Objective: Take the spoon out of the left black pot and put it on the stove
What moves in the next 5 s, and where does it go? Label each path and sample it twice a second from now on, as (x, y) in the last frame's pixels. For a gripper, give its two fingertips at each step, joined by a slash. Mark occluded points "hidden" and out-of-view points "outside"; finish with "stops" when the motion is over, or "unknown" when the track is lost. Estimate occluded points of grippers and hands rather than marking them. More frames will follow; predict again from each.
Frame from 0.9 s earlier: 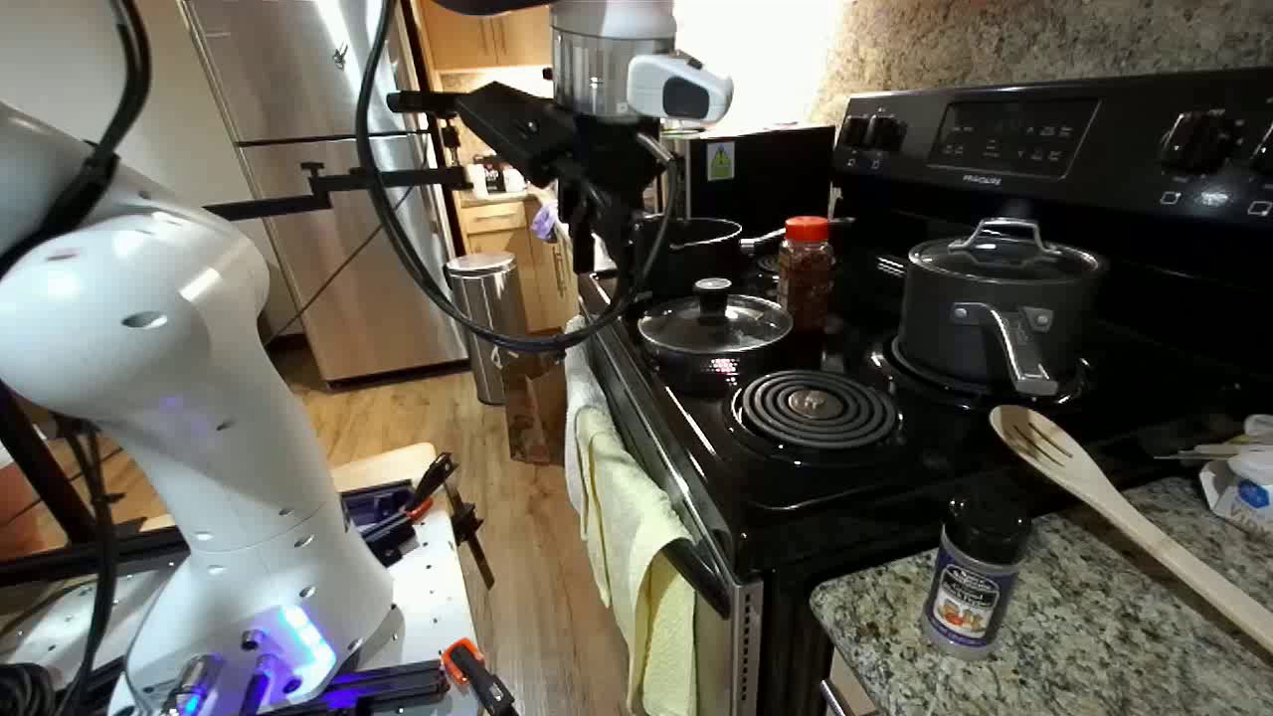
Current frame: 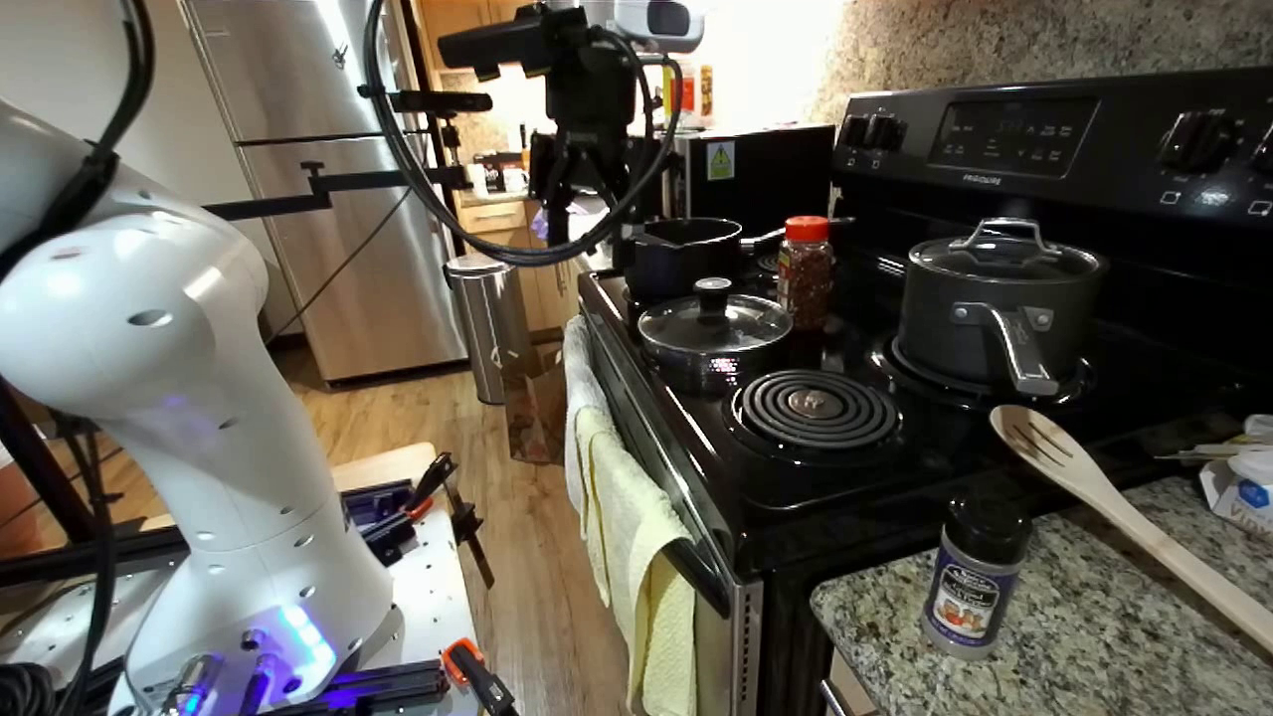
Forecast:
solid wooden spoon: (678, 249) (678, 249) (678, 249) (678, 249) (678, 249) (681, 249) (692, 230) (709, 158) (748, 110) (783, 103) (818, 103)
gripper: (621, 267)/(562, 252) (610, 238)/(546, 238) (616, 231)/(556, 234) (623, 239)/(572, 243) (635, 238)/(596, 248) (646, 247)/(628, 252) (645, 229)/(640, 231) (648, 152)/(646, 153) (663, 108)/(660, 109) (664, 111)/(661, 112) (710, 103)/(708, 103)

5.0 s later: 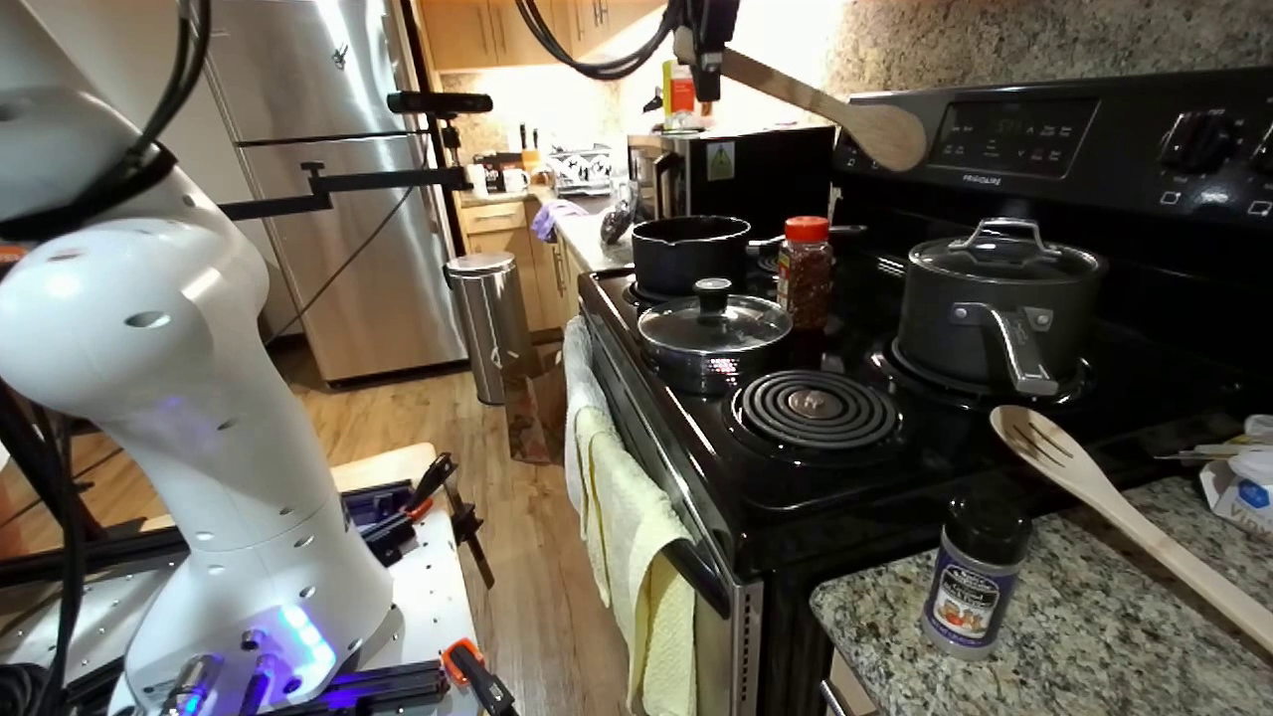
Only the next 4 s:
solid wooden spoon: (818, 103) (779, 218) (764, 237) (770, 312) (778, 342) (801, 373) (818, 396) (823, 416) (825, 436)
gripper: (710, 103)/(708, 103) (668, 196)/(667, 196) (660, 209)/(659, 208) (656, 285)/(658, 282) (643, 323)/(645, 320) (641, 375)/(643, 372) (667, 410)/(668, 407) (663, 409)/(672, 392) (664, 386)/(681, 355)

